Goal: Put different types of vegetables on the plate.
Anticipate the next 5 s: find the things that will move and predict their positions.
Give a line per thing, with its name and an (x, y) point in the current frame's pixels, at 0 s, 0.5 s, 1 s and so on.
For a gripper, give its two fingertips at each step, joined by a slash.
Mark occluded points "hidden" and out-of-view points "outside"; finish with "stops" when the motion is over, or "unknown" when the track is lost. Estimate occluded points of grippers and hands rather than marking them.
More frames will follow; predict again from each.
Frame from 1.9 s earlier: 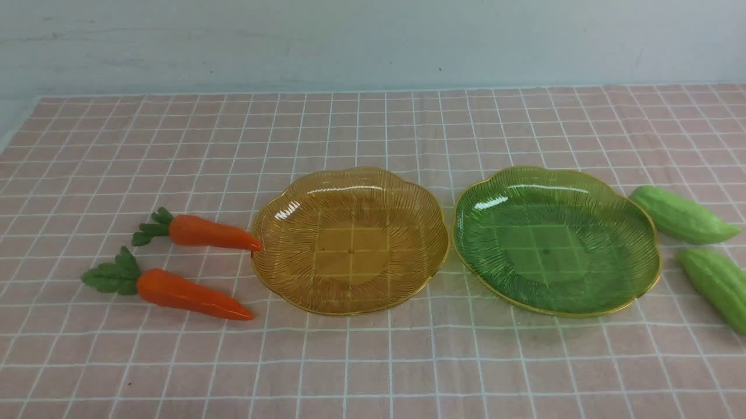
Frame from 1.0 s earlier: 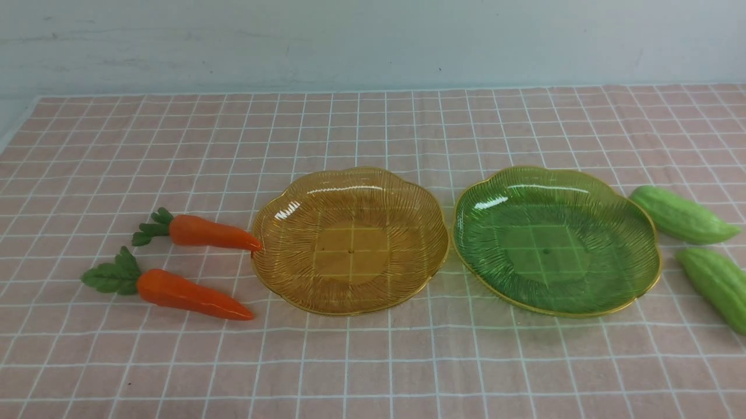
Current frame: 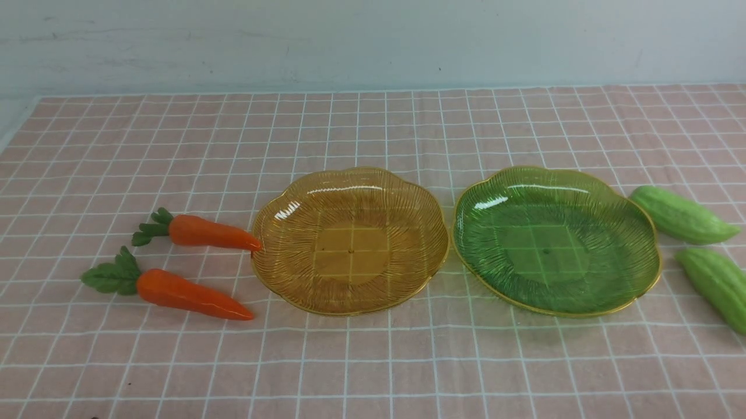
green bitter gourd: (718, 286) (718, 286) (718, 286) (718, 286) (718, 288) (691, 283) (624, 270) (557, 256) (541, 257) (538, 260) (534, 261)
robot's left gripper: outside (101, 389)/(101, 389) outside (118, 417)/(148, 409) stops
robot's right gripper: outside outside outside (725, 289)/outside (703, 312)/outside (680, 219)/(724, 221) (551, 236)/(599, 228) (668, 200)/(728, 183) (675, 204)/(725, 187) (676, 215)/(730, 196) (672, 246)/(718, 225)

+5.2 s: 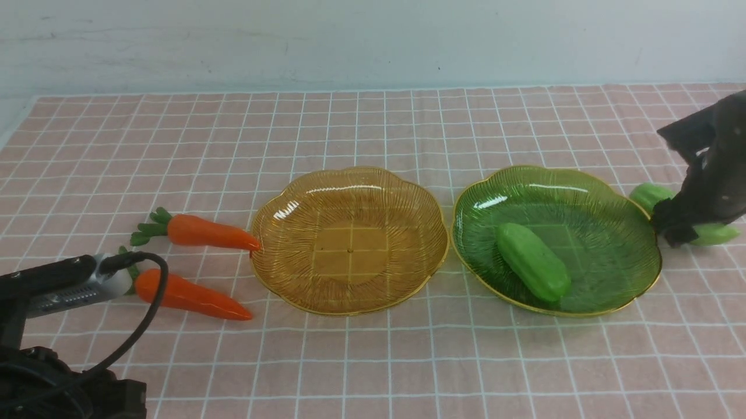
large orange carrot: (173, 290) (173, 290) (173, 290) (173, 290) (173, 290) (172, 290) (175, 290) (188, 268) (237, 225) (314, 204) (331, 226)
green bitter gourd: (683, 214) (698, 222) (632, 180) (585, 241) (581, 247) stops
robot's left gripper: (114, 413)/(144, 406) (114, 414)/(144, 406) (112, 405)/(142, 398) (146, 313)/(172, 302) (174, 302)/(215, 270) (179, 292)/(211, 266) (186, 274)/(197, 268) (214, 228)/(225, 223) (304, 200)/(328, 189) (188, 185)/(227, 161) (175, 227)/(212, 201)
robot's right gripper: (677, 250)/(715, 232) (715, 224)/outside (589, 250)/(626, 247) (618, 235)/(680, 238) (632, 236)/(688, 235) stops

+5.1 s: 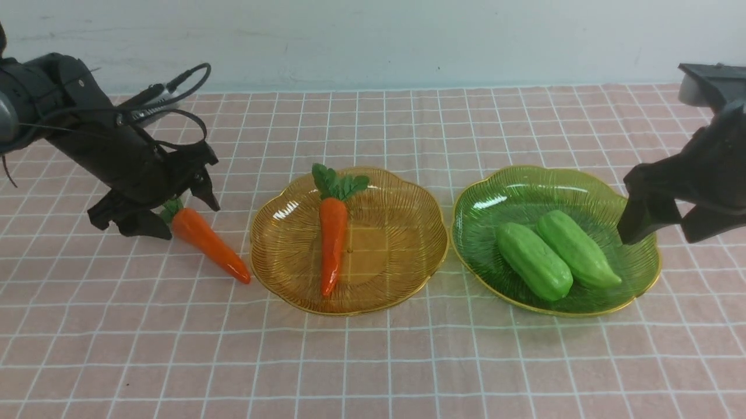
small orange carrot: (199, 235) (199, 237) (203, 213) (263, 192) (302, 203) (305, 216) stops
robot's left gripper: (177, 232)/(214, 206) (185, 235)/(213, 216) (218, 178)/(233, 173) (282, 172)/(306, 175) (277, 172)/(307, 175) (278, 185)/(303, 187) (291, 192)/(291, 192) (231, 127)/(231, 127) (103, 41)/(103, 41) (13, 201)/(13, 201) (16, 314)/(16, 314)
robot's right gripper: (626, 236)/(682, 236) (609, 233)/(664, 237) (609, 232)/(663, 236) (635, 228)/(658, 227) outside outside outside outside outside stops

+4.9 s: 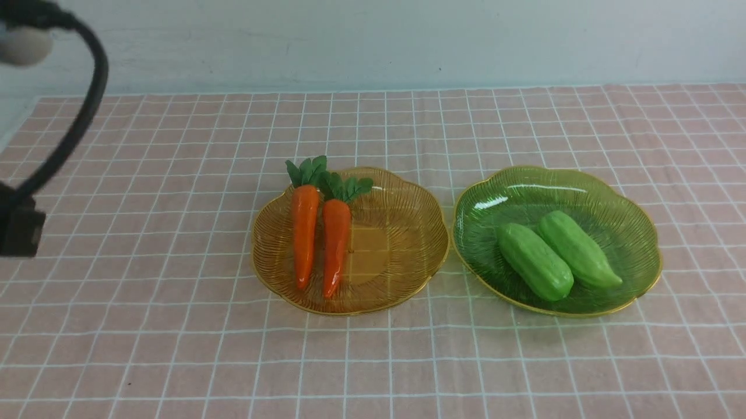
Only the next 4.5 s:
robot's left gripper: (16, 298)/(16, 298) (18, 313)/(18, 313) (16, 315)/(16, 315) outside outside outside (72, 387)/(72, 387) outside stops

